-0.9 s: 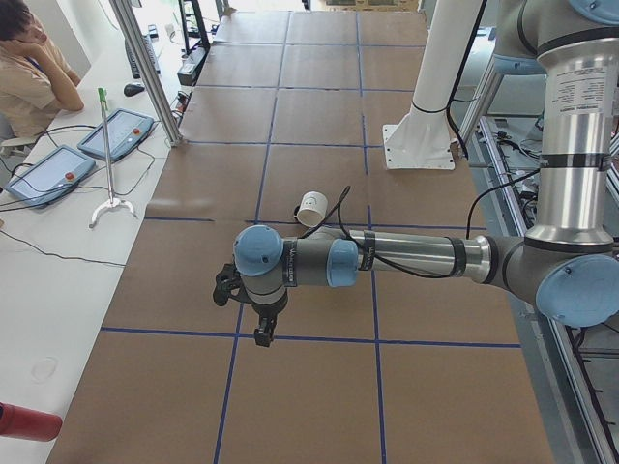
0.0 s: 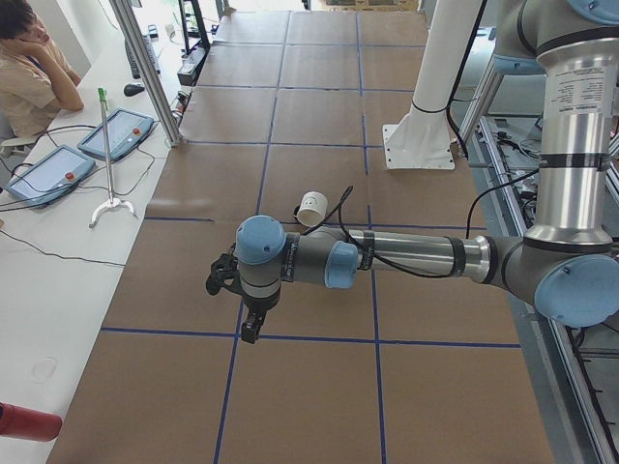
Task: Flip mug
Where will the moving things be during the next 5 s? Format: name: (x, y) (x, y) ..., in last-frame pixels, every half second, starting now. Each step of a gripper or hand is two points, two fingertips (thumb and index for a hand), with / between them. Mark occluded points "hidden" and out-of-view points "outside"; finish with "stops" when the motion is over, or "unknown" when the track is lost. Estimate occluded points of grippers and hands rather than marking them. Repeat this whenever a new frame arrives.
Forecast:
white mug with black handle: (311, 209) (311, 209) (311, 209) (311, 209) (311, 209) (311, 209) (310, 204) (307, 195) (304, 183) (296, 152) (294, 131)
robot gripper: (248, 342)/(251, 335) (250, 319)/(255, 312) (256, 295)/(260, 287) (288, 261)/(290, 254) (313, 232)/(313, 224) (313, 218)/(313, 211) (311, 207)/(311, 200) (309, 197)/(309, 190) (305, 184)/(305, 177) (297, 151)/(297, 144) (294, 128)/(294, 122)

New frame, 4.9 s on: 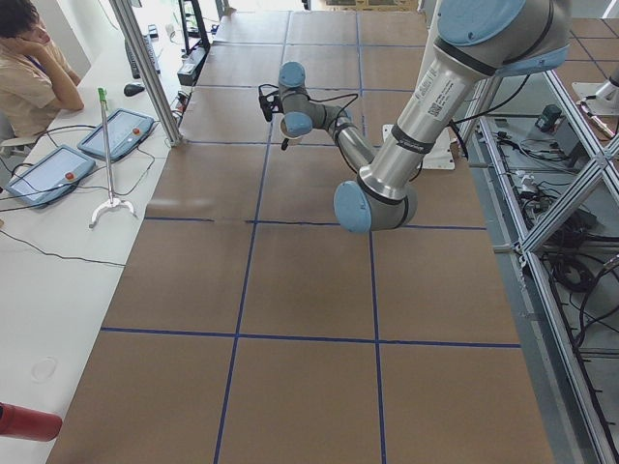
white mug with black handle: (291, 130) (302, 135) stops
robot gripper: (291, 127)/(291, 120) (300, 132)/(301, 126) (306, 136)/(306, 129) (307, 129)/(307, 123) (289, 156)/(288, 150) (255, 223)/(251, 217) (251, 299)/(251, 292) (264, 343)/(268, 336) (272, 352)/(276, 344) stops
person's left-side hand: (14, 41)/(2, 41) (14, 41)/(2, 41) (14, 41)/(2, 42) (14, 41)/(2, 42) (14, 41)/(2, 41) (14, 41)/(2, 41) (14, 40)/(2, 40) (14, 39)/(2, 39) (14, 38)/(3, 36) (16, 33)/(6, 28) (44, 41)/(45, 36)

